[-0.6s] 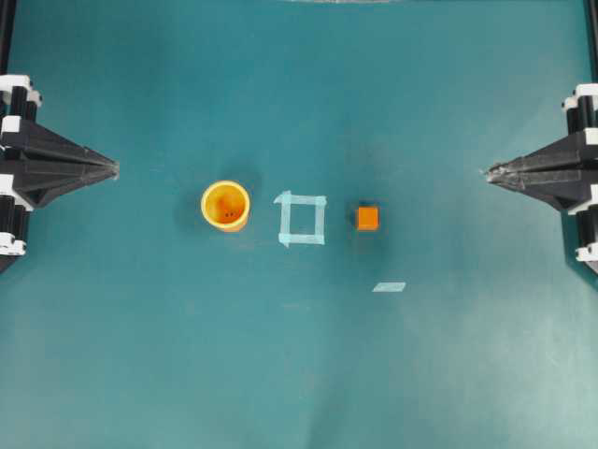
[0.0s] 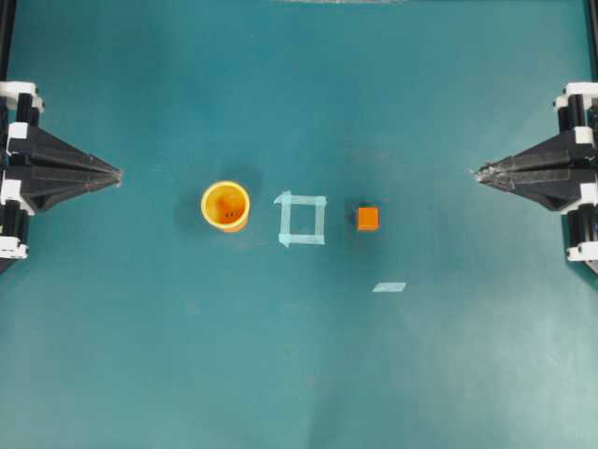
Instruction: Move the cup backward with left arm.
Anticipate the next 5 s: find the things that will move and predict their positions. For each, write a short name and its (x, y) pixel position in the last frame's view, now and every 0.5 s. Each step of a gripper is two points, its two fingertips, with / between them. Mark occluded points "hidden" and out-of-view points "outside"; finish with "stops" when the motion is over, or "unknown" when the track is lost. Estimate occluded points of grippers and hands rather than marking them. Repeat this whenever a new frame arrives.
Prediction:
orange plastic cup: (225, 206) (225, 206) (225, 206) (225, 206) (225, 206) (225, 206) (225, 206) (225, 206) (231, 202) (235, 177) (232, 116)
robot's left gripper: (125, 165)/(124, 175) (132, 149)/(128, 200) (135, 142)/(132, 210) (173, 159)/(173, 220) (207, 180)/(207, 239) (230, 178)/(232, 236) (242, 178)/(244, 236) (260, 180)/(262, 235) (261, 183)/(263, 231) (270, 158)/(273, 207) (257, 79)/(273, 123)

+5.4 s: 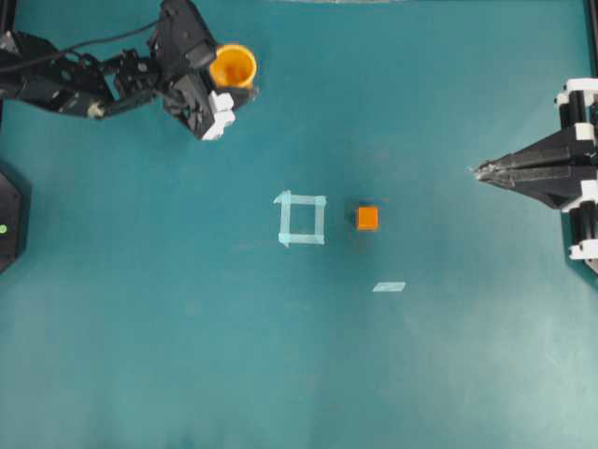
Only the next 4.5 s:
orange plastic cup: (233, 67) (217, 29) (211, 9) (211, 7) (211, 7) (211, 7) (212, 6) (213, 5) stops
robot's left gripper: (254, 38)/(275, 79) outside/(261, 30) outside/(255, 13) outside/(255, 13) outside/(255, 13) outside/(255, 13) outside/(253, 12) outside/(252, 10) outside/(253, 8) outside/(254, 5)

